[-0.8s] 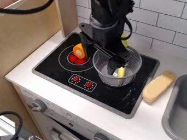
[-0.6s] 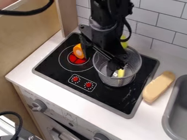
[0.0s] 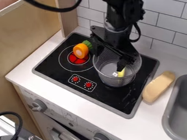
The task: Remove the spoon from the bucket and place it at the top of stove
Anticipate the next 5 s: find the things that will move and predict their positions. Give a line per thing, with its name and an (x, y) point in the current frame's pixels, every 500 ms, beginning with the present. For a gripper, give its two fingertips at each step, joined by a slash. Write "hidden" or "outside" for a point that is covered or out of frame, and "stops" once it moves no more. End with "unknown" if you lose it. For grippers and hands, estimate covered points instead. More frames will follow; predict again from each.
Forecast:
yellow and grey spoon: (122, 58) (122, 58) (122, 58) (122, 59) (122, 59) (121, 59) (124, 59) (120, 56) (119, 52) (118, 45) (110, 45)
black robot gripper: (96, 56)/(119, 71) (102, 58)/(124, 73) (103, 61)/(124, 75) (103, 63)/(124, 77) (107, 64)/(124, 76) (110, 66)/(124, 74) (114, 68)/(122, 73) (111, 66)/(119, 70) (109, 62)/(118, 67) (107, 55)/(116, 59) (98, 54)/(107, 58)

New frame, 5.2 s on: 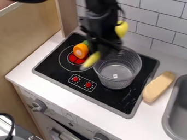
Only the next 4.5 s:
yellow and grey spoon: (107, 45) (84, 49) (72, 55) (64, 59) (65, 61) (67, 63) (69, 66) stops
black robot gripper: (93, 54)/(102, 59) (72, 57)/(79, 63) (61, 63)/(68, 69) (53, 68)/(60, 73) (53, 66)/(62, 75) (54, 64)/(67, 77) (56, 62)/(72, 78) (60, 62)/(79, 80) (65, 63)/(87, 82) (70, 65)/(94, 84)

